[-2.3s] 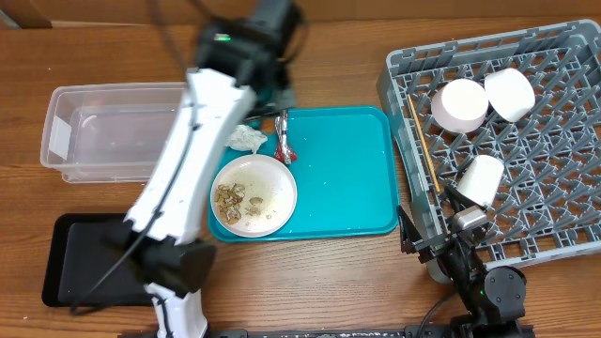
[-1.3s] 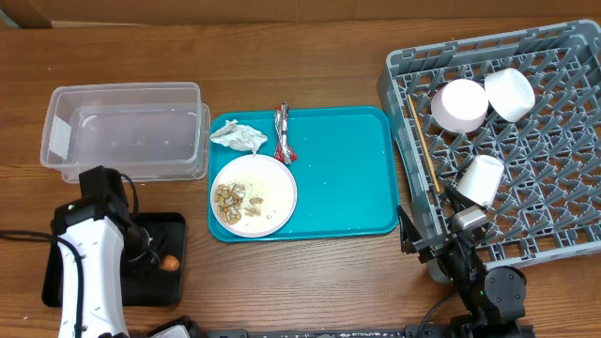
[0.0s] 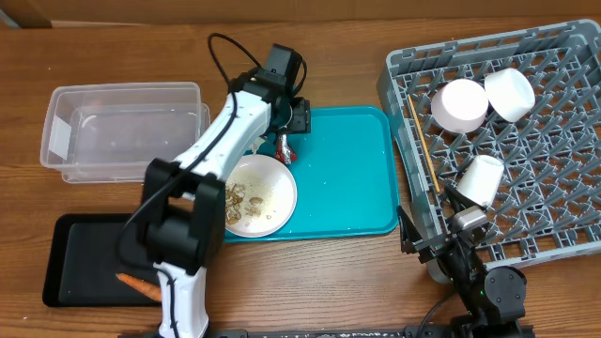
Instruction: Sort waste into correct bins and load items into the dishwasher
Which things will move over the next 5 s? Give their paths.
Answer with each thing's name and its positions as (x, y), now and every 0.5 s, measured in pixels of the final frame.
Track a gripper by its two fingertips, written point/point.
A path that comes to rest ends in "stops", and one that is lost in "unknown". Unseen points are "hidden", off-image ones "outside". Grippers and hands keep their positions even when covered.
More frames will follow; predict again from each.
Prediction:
red and silver wrapper: (284, 135) (284, 99) (196, 109) (168, 136) (165, 144) (163, 144) (162, 146) (159, 151) stops
crumpled white napkin: (239, 136) (239, 136) (239, 136) (239, 136) (239, 136) (235, 134) (201, 108) (175, 120) (170, 131) stops
robot's left gripper: (275, 125)/(304, 123) (283, 114)/(284, 114) (163, 102)/(163, 101) (148, 115)/(183, 87) (229, 128)/(260, 125) (240, 150)/(240, 150) (208, 84)/(209, 84) (144, 109)/(173, 95) (259, 130)/(284, 131) (292, 191)/(313, 195) (294, 200)/(295, 200)

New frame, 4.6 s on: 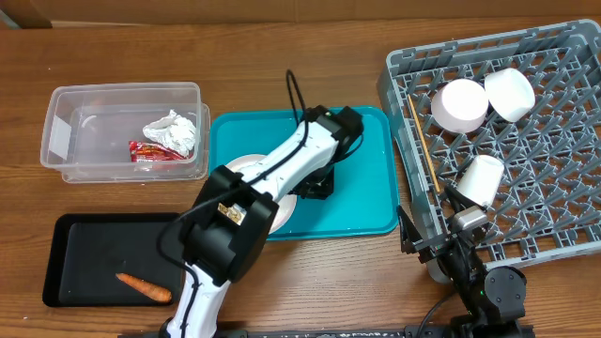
white plate: (254, 195) (251, 193) (216, 197) (181, 201) (154, 212) (140, 232) (141, 237) (132, 239) (127, 232) (128, 218) (142, 107)
peanut and rice scraps: (239, 201) (236, 200) (203, 209) (170, 218) (147, 234) (139, 260) (142, 271) stops
robot's left gripper: (287, 193)/(307, 195) (292, 201)/(293, 201) (305, 165)/(306, 165) (256, 133)/(257, 133) (187, 198)/(188, 197) (166, 208)/(167, 207) (158, 215)/(158, 215) (149, 230)/(149, 230) (130, 233)/(130, 233) (134, 222)/(134, 222) (151, 126)/(151, 126)

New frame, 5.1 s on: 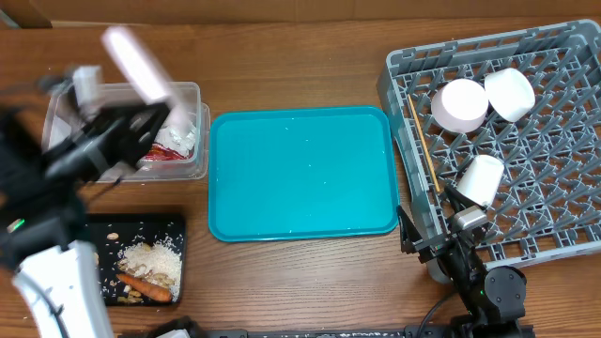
white plate: (146, 77) (292, 86) (409, 97) (409, 114) stops
robot's left gripper: (179, 95)/(179, 95) (373, 51)/(373, 51) (407, 95)/(413, 91) (379, 103)/(402, 92) (245, 118)/(284, 104) (111, 211)/(171, 192) (104, 214)/(165, 196) (104, 218)/(166, 200) (133, 193)/(193, 193) (167, 201)/(219, 207) (171, 197)/(222, 203)

